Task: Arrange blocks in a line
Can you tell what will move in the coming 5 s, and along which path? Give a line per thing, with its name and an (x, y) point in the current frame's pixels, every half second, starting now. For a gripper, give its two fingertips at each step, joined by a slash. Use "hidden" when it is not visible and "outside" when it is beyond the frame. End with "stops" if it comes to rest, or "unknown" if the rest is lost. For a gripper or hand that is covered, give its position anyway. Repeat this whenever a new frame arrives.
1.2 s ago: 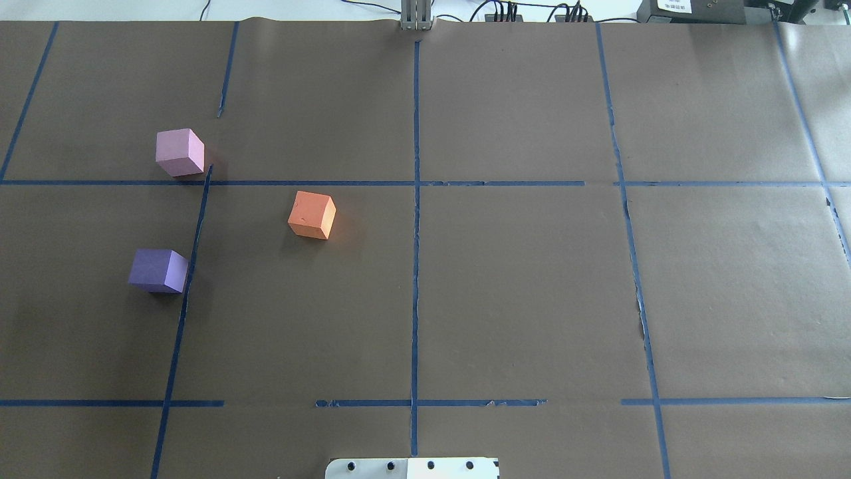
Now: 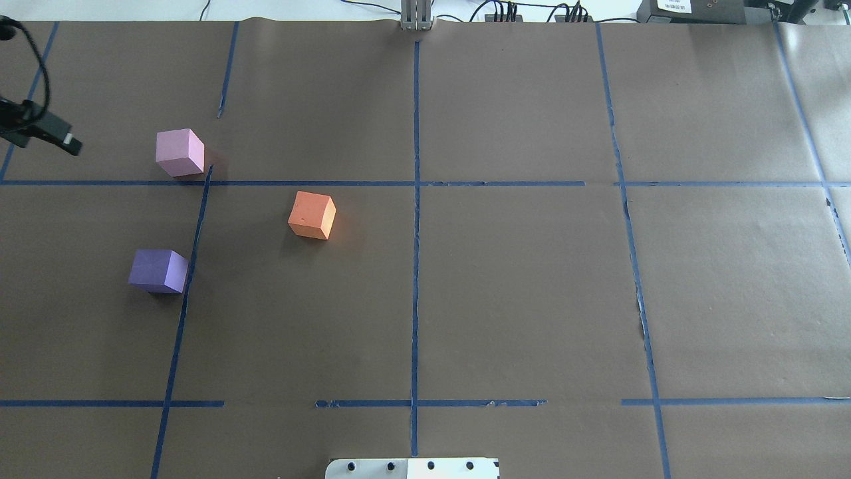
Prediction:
orange cube: (312, 216) (312, 216) (312, 216) (312, 216) (311, 216) (270, 208) (206, 203) (166, 211) (163, 216) stops
robot's left gripper: (28, 143)/(75, 151) (212, 171)/(260, 177) (269, 195)/(316, 197) (282, 197)/(329, 200) (287, 212)/(331, 215) (292, 214)/(318, 215) (188, 202)/(215, 201) (151, 213)/(178, 212) (142, 213)/(185, 212) (88, 166)/(139, 164) outside

